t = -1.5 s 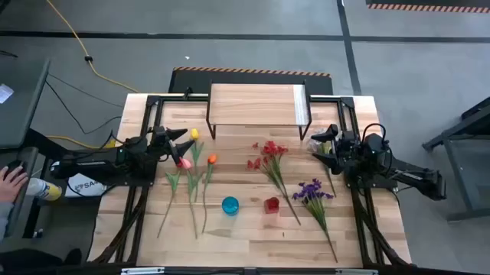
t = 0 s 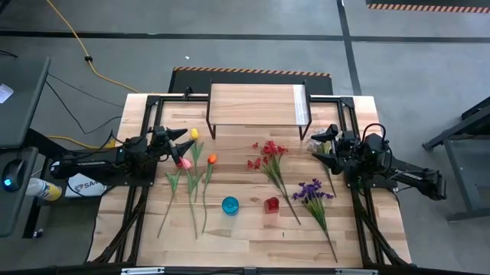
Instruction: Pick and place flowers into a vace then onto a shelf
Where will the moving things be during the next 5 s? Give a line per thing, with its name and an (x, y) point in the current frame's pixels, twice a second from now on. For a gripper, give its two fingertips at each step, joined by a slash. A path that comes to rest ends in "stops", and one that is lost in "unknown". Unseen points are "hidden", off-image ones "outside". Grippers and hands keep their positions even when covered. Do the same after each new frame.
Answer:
robot's left gripper: (187, 130)/(194, 141) (187, 130)/(194, 141) (187, 130)/(194, 141) (187, 130)/(194, 141) (187, 130)/(193, 141) (182, 123)/(181, 135) (178, 108)/(180, 122) (172, 123)/(184, 129) (169, 133)/(185, 138) (167, 134)/(184, 142) (155, 157)/(173, 164)
robot's right gripper: (313, 153)/(311, 137) (313, 153)/(311, 137) (313, 153)/(311, 137) (313, 153)/(311, 137) (313, 153)/(311, 137) (322, 149)/(317, 133) (380, 140)/(370, 118) (368, 116)/(364, 91) (350, 99)/(346, 75) (350, 96)/(348, 72) (349, 94)/(347, 71)

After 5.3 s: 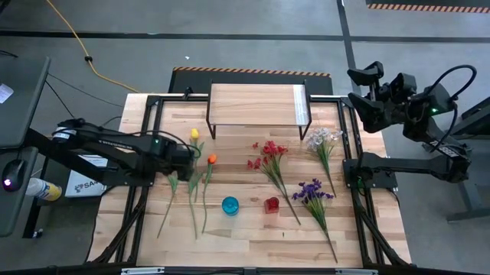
red tulip: (172, 192) (172, 192) (172, 192) (172, 192) (172, 192) (170, 191) (170, 181) (177, 170) (206, 160) (230, 159) (236, 170)
robot's left gripper: (168, 173)/(184, 178) (169, 176)/(185, 180) (167, 176)/(183, 180) (168, 176)/(180, 178) (172, 176)/(177, 177) (174, 176)/(175, 176) (180, 170)/(181, 170) (185, 150)/(186, 150) (215, 143)/(215, 144) (239, 159)/(239, 160) (245, 171)/(245, 172)
robot's right gripper: (348, 94)/(346, 71) (347, 99)/(344, 75) (346, 100)/(343, 76) (343, 101)/(340, 78) (344, 105)/(338, 82) (343, 106)/(337, 83) (342, 106)/(336, 84) (341, 107)/(336, 85) stops

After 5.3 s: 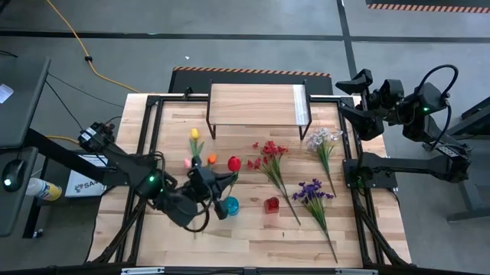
red tulip: (233, 175) (232, 173) (231, 174) (230, 175) (231, 176) (232, 177) (233, 179) (234, 183) (234, 188) stops
robot's left gripper: (237, 175)/(238, 176) (237, 176)/(238, 176) (236, 178)/(236, 179) (235, 178)/(236, 179) (235, 178)/(236, 179) (238, 179)/(238, 180) (238, 180)/(239, 181) (241, 184)/(241, 185) (239, 186)/(241, 188) (240, 190)/(242, 192) (240, 190)/(242, 192)
robot's right gripper: (338, 108)/(334, 85) (338, 108)/(334, 85) (338, 109)/(334, 85) (338, 109)/(334, 85) (338, 109)/(334, 85) (338, 109)/(334, 86) (338, 113)/(333, 89) (338, 113)/(333, 89) (337, 114)/(332, 90) (336, 114)/(331, 91) (338, 119)/(331, 95)

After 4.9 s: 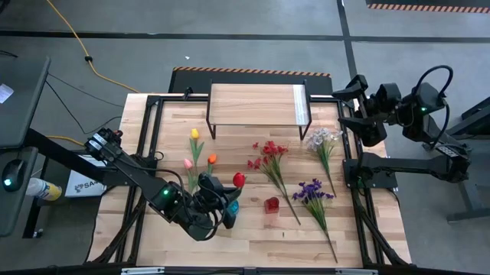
robot's left gripper: (240, 190)/(242, 192) (240, 193)/(242, 195) (238, 191)/(240, 193) (236, 188)/(237, 190) (233, 187)/(234, 189) (231, 186)/(233, 188) (231, 184)/(235, 188) (228, 182)/(238, 193) (225, 186)/(235, 200) (219, 187)/(228, 202) (209, 188)/(219, 202)

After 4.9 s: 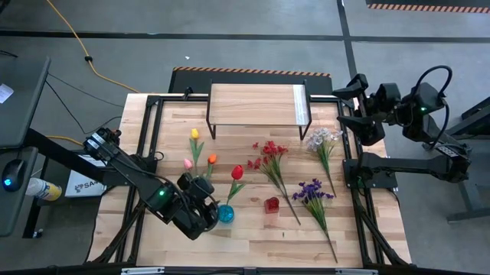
robot's left gripper: (210, 189)/(220, 202) (194, 192)/(205, 205) (186, 185)/(198, 198) (179, 180)/(192, 190) (177, 188)/(190, 196) (178, 189)/(192, 195) (183, 192)/(198, 196) (184, 201)/(197, 203) (178, 197)/(192, 199) (177, 197)/(191, 199) (176, 198)/(187, 199)

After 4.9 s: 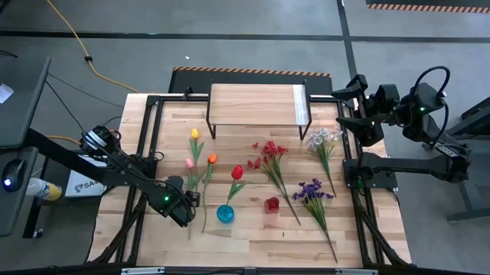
pink tulip: (190, 192) (187, 192) (185, 192) (184, 190) (189, 179) (195, 167) (196, 163) (197, 160) (192, 163) (187, 166) (192, 165)
robot's left gripper: (176, 198)/(188, 199) (177, 198)/(184, 198) (181, 198)/(181, 198) (182, 196)/(182, 196) (183, 186)/(183, 186) (195, 180)/(195, 180) (198, 178)/(198, 178) (194, 169)/(194, 169) (179, 156)/(179, 156) (184, 171)/(184, 171) (202, 174)/(202, 174)
robot's right gripper: (336, 119)/(330, 95) (336, 119)/(330, 95) (336, 119)/(330, 95) (336, 119)/(330, 95) (335, 118)/(330, 94) (335, 118)/(330, 94) (335, 118)/(330, 94) (336, 118)/(330, 94) (336, 117)/(329, 95) (335, 114)/(329, 92) (331, 110)/(327, 89)

